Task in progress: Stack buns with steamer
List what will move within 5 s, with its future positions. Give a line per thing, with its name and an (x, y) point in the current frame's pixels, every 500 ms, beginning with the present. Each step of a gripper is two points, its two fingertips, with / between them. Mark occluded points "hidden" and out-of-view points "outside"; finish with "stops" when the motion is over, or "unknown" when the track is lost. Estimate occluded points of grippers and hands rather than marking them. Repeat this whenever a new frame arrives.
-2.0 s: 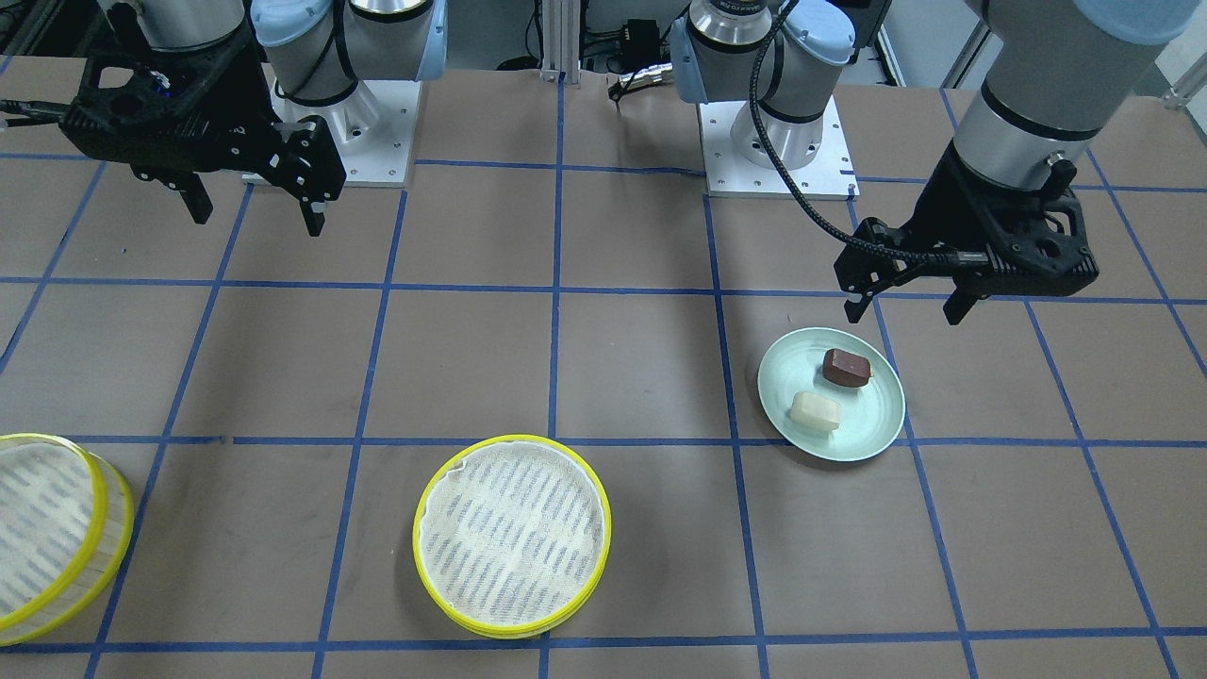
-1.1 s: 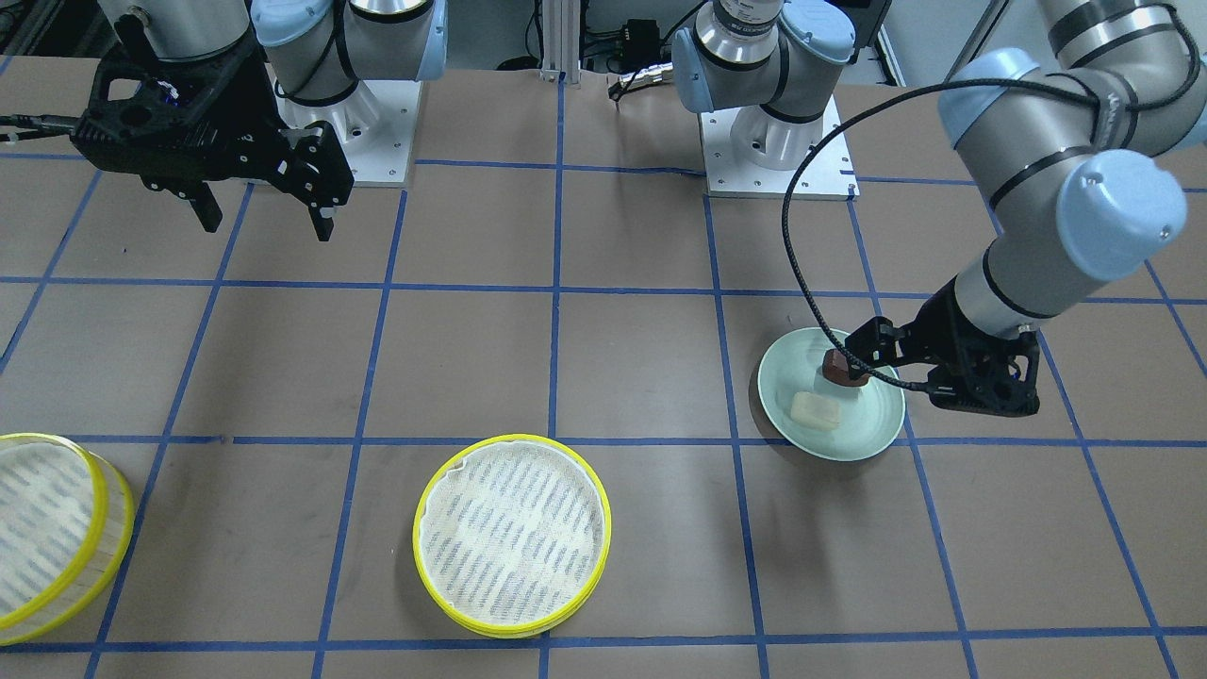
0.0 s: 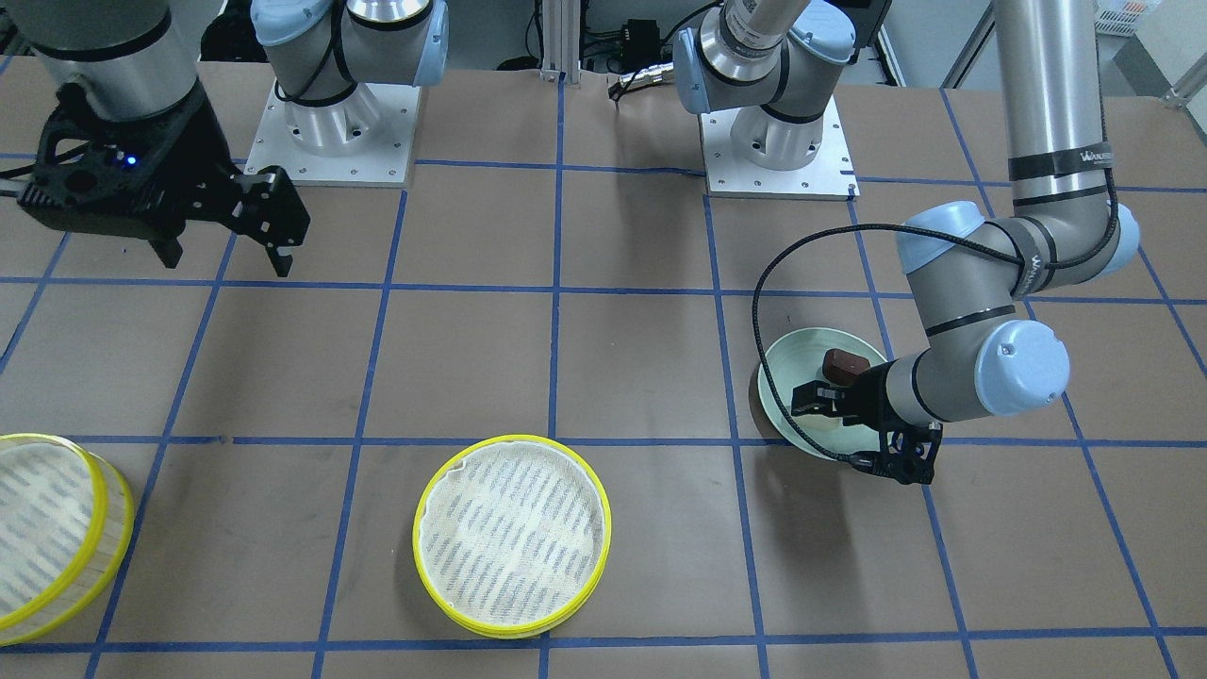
white bun: (815, 411) (815, 411) (764, 439) (706, 471) (648, 503) (614, 512) (585, 514) (577, 516) stops
yellow-rimmed steamer tray: (17, 538) (17, 538) (17, 538) (17, 538) (17, 538) (19, 538) (20, 538) (27, 511) (72, 499) (130, 492) (204, 489)
robot's left gripper: (845, 418)/(792, 408) (820, 418)/(811, 416) (857, 453)/(847, 453) (792, 488)/(785, 492) (670, 507)/(664, 512) (602, 511)/(596, 516) (589, 505)/(573, 519) (605, 493)/(562, 527) (719, 504)/(660, 530) (847, 464)/(787, 483) (895, 421)/(832, 420)
robot's right gripper: (286, 270)/(184, 263) (150, 358)/(46, 357) outside outside outside outside outside outside outside outside (101, 471)/(92, 471)

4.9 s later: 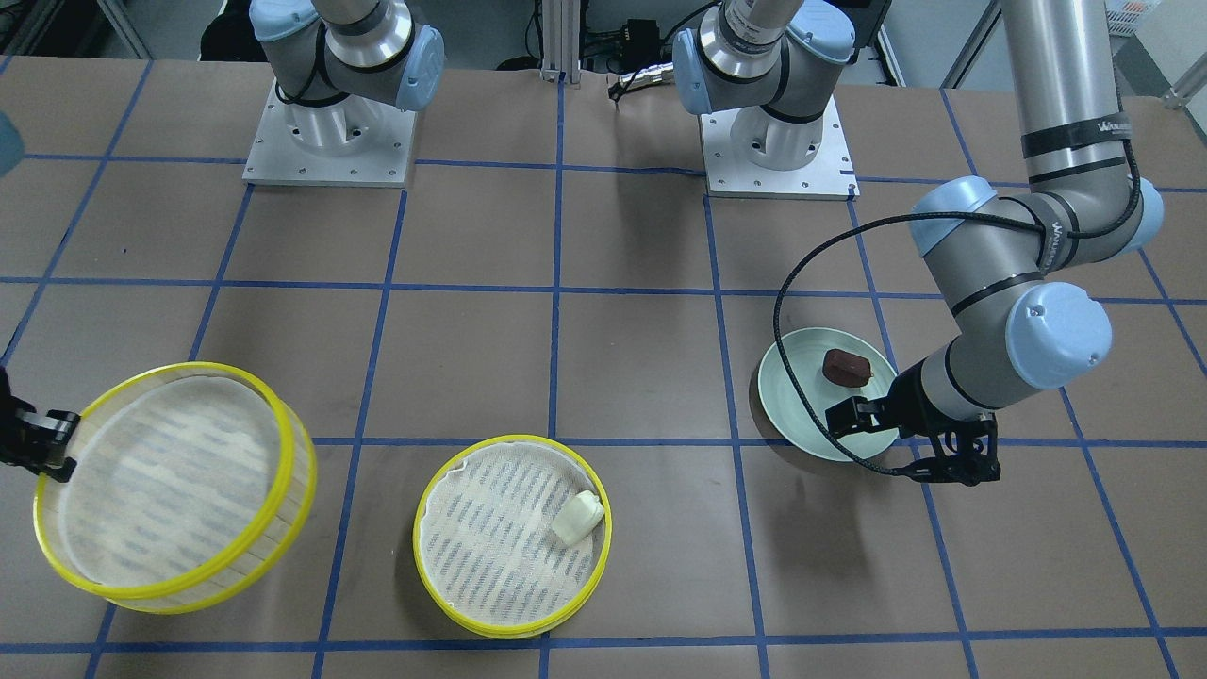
brown bun: (847, 366) (847, 366) (847, 366) (847, 366) (848, 368) (858, 392) (868, 415) (875, 430) (881, 442) (876, 445) (816, 470)
yellow-rimmed steamer tray: (175, 487) (296, 496) (417, 506) (511, 514) stops
robot's left gripper: (893, 432)/(829, 435) (876, 395)/(816, 390) (862, 378)/(804, 372) (869, 373)/(813, 366) (859, 380)/(831, 378) (863, 401)/(850, 400) (877, 428)/(868, 428) (887, 445)/(879, 446) (893, 453)/(884, 455) (892, 454)/(884, 456) (879, 470)/(872, 473)
robot's right gripper: (65, 474)/(56, 473) (243, 458)/(234, 457) (393, 468)/(386, 465) (415, 482)/(408, 480) (409, 485)/(402, 483) (411, 484)/(404, 482) (414, 484)/(408, 482) (421, 483)/(414, 480) (422, 482)/(415, 480) (437, 487)/(398, 474) (431, 465)/(371, 450)

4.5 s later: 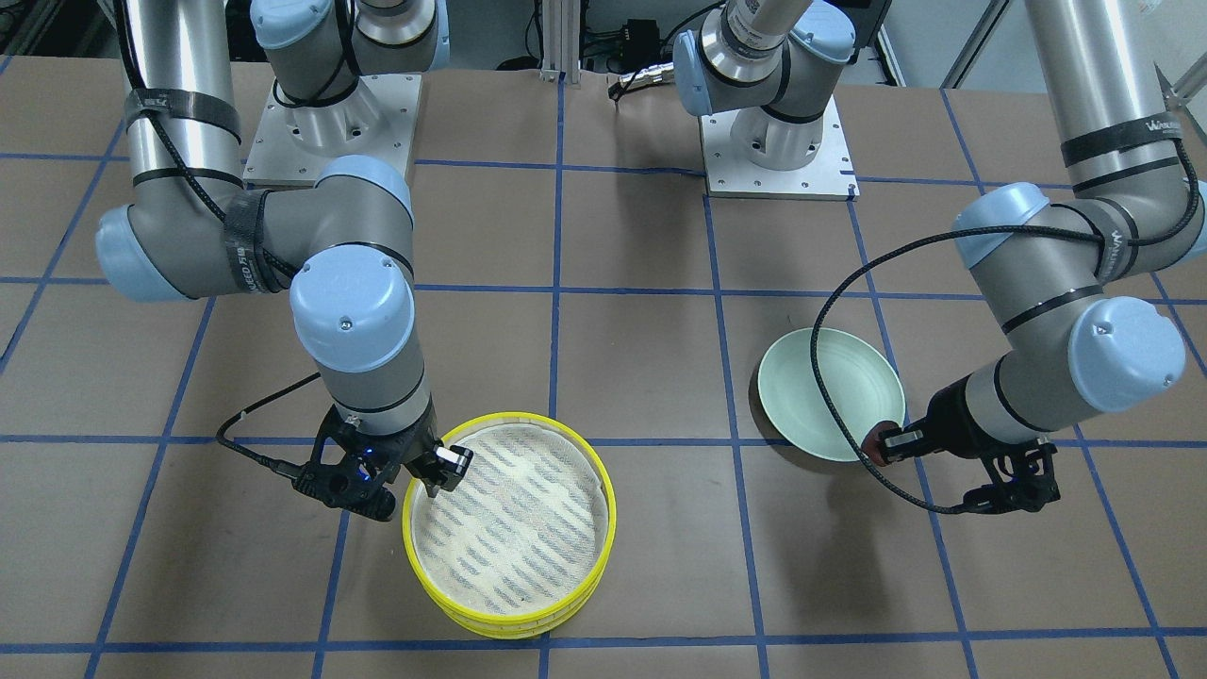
brown bun: (881, 443) (820, 468) (759, 493) (699, 511) (641, 504) (582, 496) (579, 505) (577, 513) stops
robot's left gripper: (892, 454)/(884, 455) (883, 467)/(876, 471) (807, 498)/(800, 503) (713, 520)/(708, 527) (623, 504)/(618, 511) (598, 502)/(593, 509) (605, 488)/(584, 519) (659, 478)/(608, 518) (821, 449)/(747, 459) (887, 345)/(804, 350) (888, 270)/(803, 273)
robot's right gripper: (435, 486)/(400, 474) (432, 472)/(372, 456) (434, 340)/(361, 330) (426, 226)/(334, 222) (420, 200)/(325, 209) (401, 210)/(303, 220) (399, 215)/(302, 221) (398, 214)/(300, 219) (396, 218)/(297, 224) (396, 224)/(297, 230) (392, 226)/(292, 232)

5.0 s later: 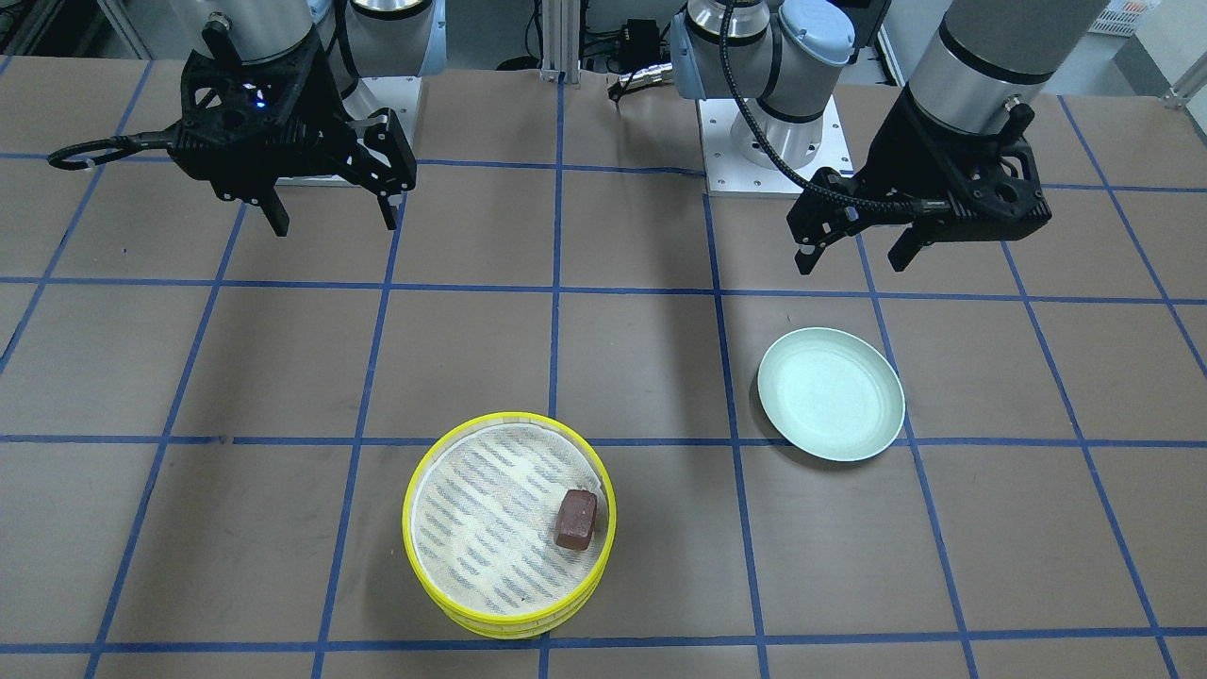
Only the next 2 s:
robot's left gripper: (887, 268)/(803, 271) (893, 240)/(809, 247) stops

